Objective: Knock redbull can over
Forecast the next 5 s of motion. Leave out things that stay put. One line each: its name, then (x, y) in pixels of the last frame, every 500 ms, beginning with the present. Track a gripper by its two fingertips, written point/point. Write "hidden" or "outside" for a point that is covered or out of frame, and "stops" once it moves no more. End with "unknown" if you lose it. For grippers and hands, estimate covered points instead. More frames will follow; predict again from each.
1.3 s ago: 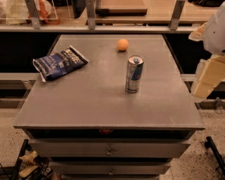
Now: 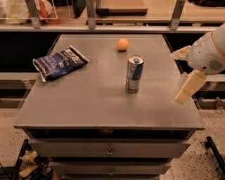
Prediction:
silver and blue Red Bull can: (134, 74) (134, 74) (134, 74) (134, 74) (134, 74) (134, 74) (134, 74) (134, 74) (134, 75) (136, 70) (138, 61)
robot gripper with tan fingers: (171, 56)/(177, 101) (170, 57)/(174, 102) (164, 56)/(168, 102) (156, 55)/(160, 100) (147, 57)/(151, 99) (143, 57)/(146, 98) (138, 56)/(142, 96) (132, 57)/(136, 94) (124, 66)/(127, 87) (126, 65)/(130, 82) (128, 59)/(131, 71)

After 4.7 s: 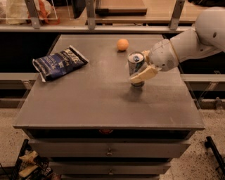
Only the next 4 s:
silver and blue Red Bull can: (137, 69) (138, 57) (131, 60) (122, 72) (116, 90) (115, 92) (117, 94) (126, 97) (129, 97)
robot gripper with tan fingers: (127, 64)/(131, 80) (128, 57)/(132, 69) (120, 61)/(129, 73) (111, 73)/(125, 85) (105, 91)/(123, 100) (104, 94)/(123, 101) (104, 96)/(127, 102) (92, 93)/(138, 100) (89, 92)/(141, 98)

